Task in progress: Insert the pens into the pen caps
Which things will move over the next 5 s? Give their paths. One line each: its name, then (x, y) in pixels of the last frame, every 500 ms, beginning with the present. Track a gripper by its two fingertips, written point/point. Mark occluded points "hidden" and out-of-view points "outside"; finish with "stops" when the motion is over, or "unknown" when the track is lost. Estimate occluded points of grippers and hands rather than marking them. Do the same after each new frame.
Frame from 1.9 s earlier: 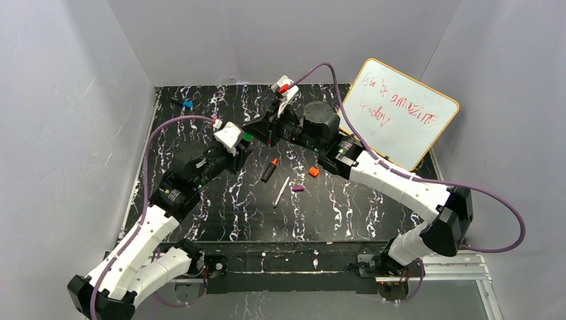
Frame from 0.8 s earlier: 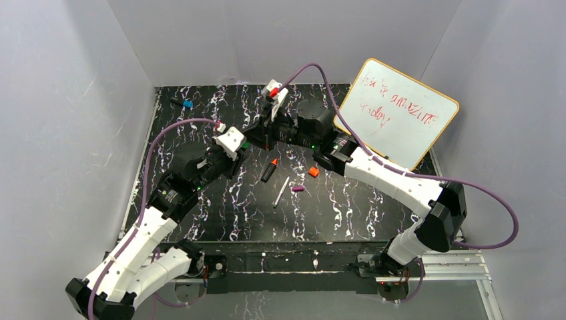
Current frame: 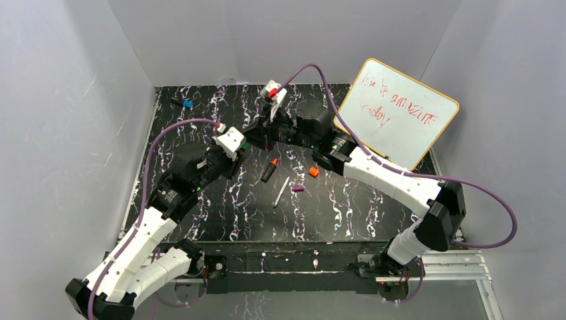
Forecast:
black highlighter with green cap: (241, 156) (241, 156) (240, 156) (243, 181) (245, 197) (245, 197) (245, 197) (241, 190) (234, 176) (221, 164) (220, 164)
robot's left gripper: (241, 148)/(246, 152) (240, 151)/(245, 155) (240, 150)/(245, 154) (239, 141)/(241, 142) (242, 145)/(242, 145) (250, 183)/(256, 186) (248, 190)/(254, 194) (248, 192)/(256, 197) (251, 189)/(253, 191) (235, 163)/(239, 165) (221, 156)/(226, 156)
robot's right gripper: (240, 138)/(240, 137) (239, 139)/(240, 138) (239, 137)/(240, 136) (241, 143)/(253, 130) (250, 147)/(264, 134) (270, 164)/(286, 148) (287, 165)/(303, 147) (293, 168)/(309, 148) (294, 168)/(310, 148) (291, 169)/(307, 150) (290, 169)/(306, 151)

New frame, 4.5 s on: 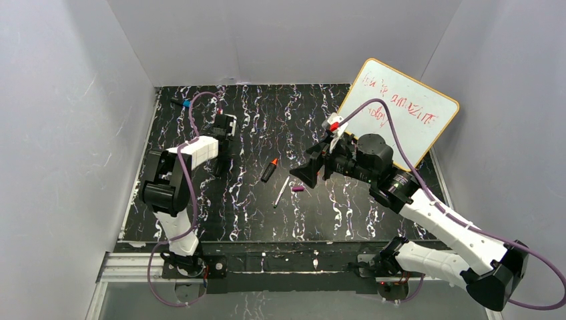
black highlighter with orange tip: (269, 170) (269, 170) (269, 170) (269, 170) (269, 170) (271, 170) hidden (274, 153) stops
robot's left gripper: (221, 156)/(225, 156) (218, 150)/(228, 150) (255, 150)/(266, 153) (259, 169)/(268, 172) (266, 174)/(271, 176) (267, 172)/(271, 173) (263, 174)/(267, 175) (271, 157)/(275, 159) (271, 163)/(274, 164) stops
robot's right gripper: (290, 169)/(306, 151) (289, 170)/(305, 151) (289, 168)/(305, 151) (290, 167)/(306, 149) (291, 165)/(308, 148) (293, 164)/(310, 147) (310, 159)/(329, 150) (294, 156)/(310, 152) (279, 145)/(292, 143) (270, 151)/(281, 149) (272, 150)/(273, 150)

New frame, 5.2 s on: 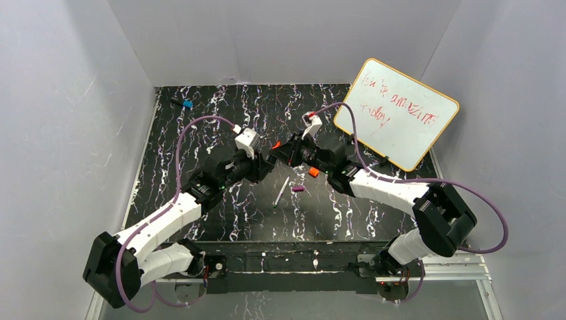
black highlighter with orange tip: (272, 156) (269, 160) (275, 162) (278, 163) (277, 162) (276, 162) (275, 162) (269, 159) (258, 154) (255, 151) (254, 152)
robot's left gripper: (270, 163)/(274, 165) (278, 168)/(282, 171) (281, 172)/(283, 175) (278, 171)/(282, 177) (280, 168)/(285, 175) (280, 172)/(284, 177) (280, 173)/(281, 174) (270, 169)/(271, 170) (260, 165)/(261, 165) stops
robot's right gripper: (272, 150)/(273, 150) (263, 158)/(265, 156) (270, 160)/(271, 158) (277, 157)/(278, 154) (275, 157)/(275, 155) (274, 156)/(274, 154) (273, 158)/(273, 155) (286, 147)/(300, 137) (312, 151)/(333, 161) (311, 136)/(315, 160) (310, 146)/(311, 170)

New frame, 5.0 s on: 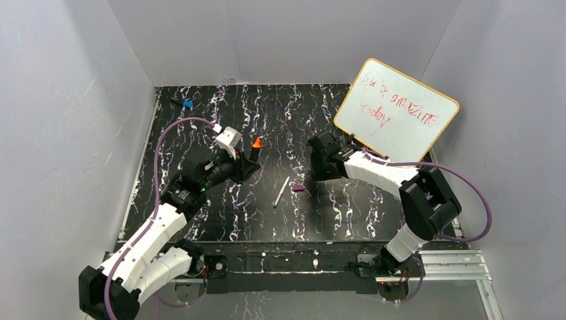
robot's right gripper: (309, 146)/(311, 170) (310, 148)/(311, 172) (312, 152)/(313, 175) (316, 155)/(317, 178) (318, 153)/(318, 175) (323, 147)/(322, 169) (314, 140)/(314, 163) (313, 148)/(318, 167) (311, 152)/(317, 166) (311, 159)/(316, 171) (311, 161)/(315, 170)

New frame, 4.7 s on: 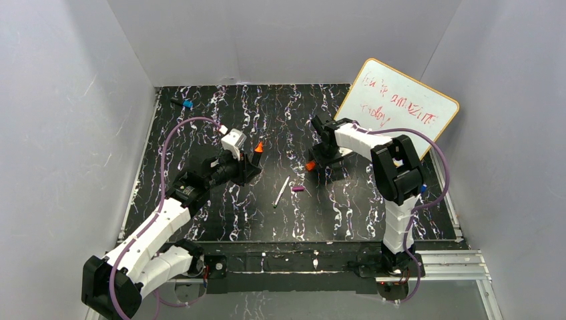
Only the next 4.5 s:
orange pen cap: (310, 165) (307, 162) (306, 137) (287, 116) (269, 123) (267, 122) (263, 127) (259, 131) (257, 132) (255, 135)
robot's right gripper: (311, 162)/(315, 170) (308, 162)/(310, 168) (310, 119)/(314, 122) (274, 120)/(279, 120) (268, 120)/(273, 118) (265, 121)/(270, 119) (259, 128)/(264, 125) (256, 129)/(261, 127) (253, 135)/(258, 133) (252, 135)/(257, 133)

